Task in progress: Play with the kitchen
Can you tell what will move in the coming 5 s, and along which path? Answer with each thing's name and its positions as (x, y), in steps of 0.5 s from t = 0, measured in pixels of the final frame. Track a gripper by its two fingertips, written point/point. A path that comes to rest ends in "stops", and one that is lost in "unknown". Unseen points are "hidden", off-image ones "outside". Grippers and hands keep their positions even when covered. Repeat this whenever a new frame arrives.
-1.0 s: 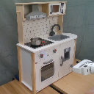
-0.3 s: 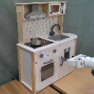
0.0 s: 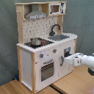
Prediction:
gripper: (64, 57)/(69, 55) (61, 55)/(66, 53) (58, 53)/(63, 51) (57, 53)/(62, 51) (55, 52)/(60, 50) (52, 52)/(57, 50) (53, 52)/(58, 50) (54, 51)/(56, 50) (55, 51)/(55, 51) stops

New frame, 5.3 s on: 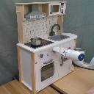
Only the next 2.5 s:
gripper: (55, 51)/(55, 51) (55, 51)/(55, 51) (55, 51)/(55, 51) (55, 51)/(55, 51) (55, 51)/(55, 51) (54, 50)/(55, 53)

